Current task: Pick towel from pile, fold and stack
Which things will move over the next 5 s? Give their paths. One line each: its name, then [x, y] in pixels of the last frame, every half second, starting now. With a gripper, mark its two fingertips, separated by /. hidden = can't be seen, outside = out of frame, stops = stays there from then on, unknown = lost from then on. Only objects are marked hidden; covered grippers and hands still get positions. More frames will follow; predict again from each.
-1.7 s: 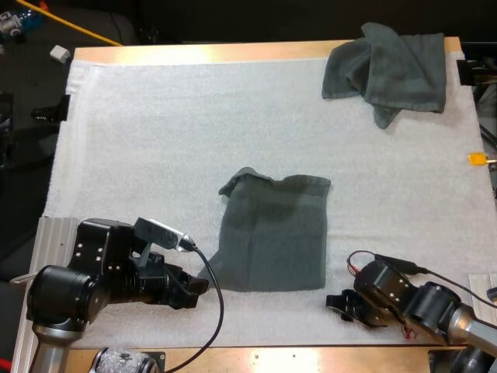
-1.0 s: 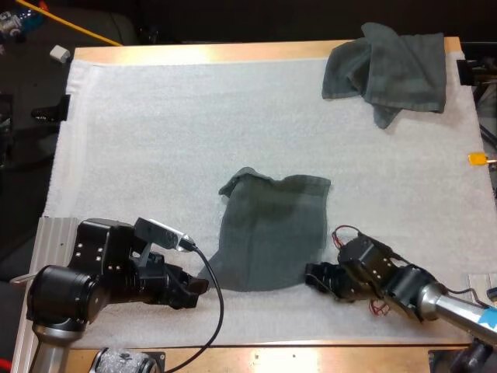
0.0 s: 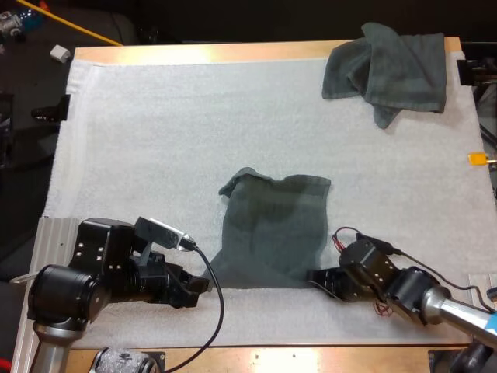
dark gray towel: [273, 233] [281, 238] [284, 239] [284, 239] [283, 240] [282, 242] [280, 243] [280, 241] [280, 228] [279, 222] [278, 217]
robot's left gripper: [183, 271]/[208, 278] [190, 275]/[214, 282] [199, 269]/[222, 274] [208, 273]/[230, 273] [216, 286]/[237, 282] [225, 285]/[232, 284] [223, 290]/[224, 290] [228, 286]/[228, 286] [245, 249]/[245, 249] [238, 208]/[238, 207] [237, 197]/[237, 197]
robot's right gripper: [302, 255]/[303, 255] [329, 269]/[329, 269] [331, 269]/[331, 269] [331, 269]/[331, 269] [331, 269]/[331, 269] [331, 269]/[331, 268] [327, 259]/[327, 259] [321, 256]/[322, 256] [321, 212]/[321, 212] [331, 180]/[332, 180] [330, 172]/[331, 172]

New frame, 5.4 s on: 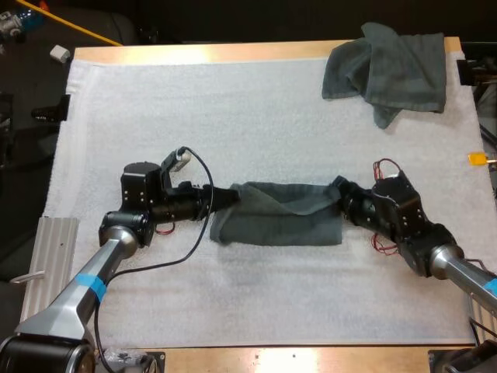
dark gray towel: [278, 214] [278, 214] [278, 214] [278, 214] [278, 214] [278, 214] [278, 214] [278, 214] [278, 214] [298, 217] [339, 217]
robot's left gripper: [236, 195]/[241, 189] [242, 182]/[247, 173] [228, 184]/[237, 179] [202, 213]/[219, 211] [185, 255]/[205, 254] [191, 258]/[211, 258] stops
robot's right gripper: [323, 160]/[335, 165] [317, 145]/[335, 147] [335, 165]/[358, 161] [355, 180]/[380, 173] [367, 190]/[400, 180] [349, 173]/[378, 167] [336, 172]/[359, 169] [325, 179]/[347, 178] [308, 186]/[325, 186] [343, 187]/[344, 186] [392, 182]/[392, 182]

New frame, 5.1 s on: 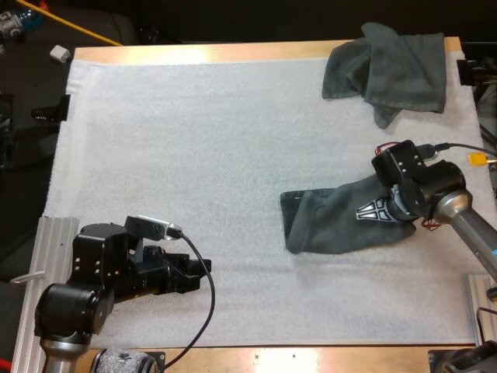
dark gray towel: [347, 218] [321, 220] [315, 221] stops
robot's left gripper: [191, 258]/[211, 259] [191, 259]/[211, 261] [191, 260]/[211, 262] [191, 260]/[211, 262] [191, 260]/[211, 262] [191, 260]/[211, 262] [191, 260]/[211, 262] [191, 259]/[212, 262] [194, 240]/[221, 240] [240, 226]/[266, 224] [266, 226]/[291, 220]
robot's right gripper: [393, 178]/[394, 178] [318, 190]/[319, 190] [298, 193]/[299, 193] [273, 198]/[297, 193] [251, 219]/[276, 212] [250, 215]/[276, 207] [295, 210]/[325, 196] [339, 232]/[371, 214] [359, 233]/[394, 216] stops

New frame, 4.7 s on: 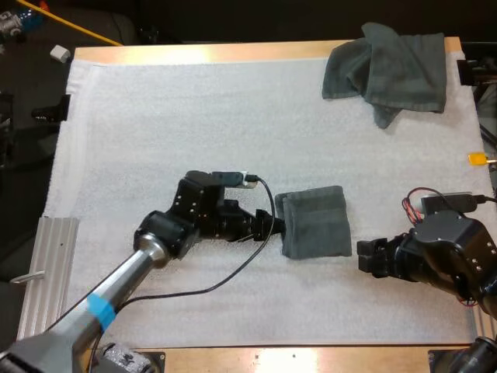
dark gray towel: [313, 222] [313, 222] [313, 222] [316, 225] [303, 224] [217, 214] [148, 217] [130, 220] [126, 221] stops
robot's left gripper: [258, 222]/[284, 219] [269, 230]/[294, 221] [287, 230]/[312, 220] [317, 238]/[339, 232] [312, 240]/[315, 239] [205, 218]/[209, 218] [127, 220]/[132, 220] [104, 219]/[121, 218] [103, 201]/[136, 196] [109, 207]/[141, 201] [120, 226]/[150, 220]

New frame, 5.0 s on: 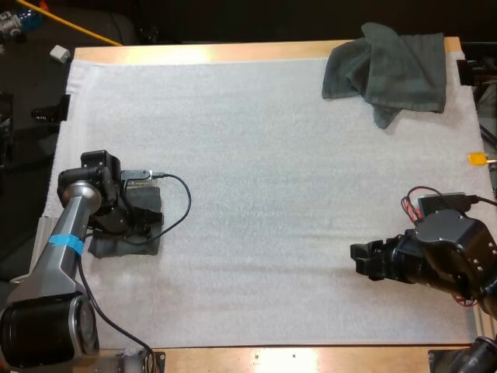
robot's left gripper: [120, 226]/[150, 220] [111, 192]/[142, 186] [106, 170]/[139, 162] [117, 171]/[152, 167] [117, 175]/[152, 172] [105, 184]/[142, 182] [85, 214]/[127, 215] [79, 271]/[123, 274] [77, 332]/[122, 338] [80, 333]/[124, 338] [84, 285]/[127, 290]
robot's right gripper: [353, 237]/[387, 218] [353, 236]/[386, 218] [347, 222]/[381, 202] [373, 172]/[411, 158] [446, 156]/[490, 151] [475, 175]/outside [495, 219]/outside outside outside outside outside

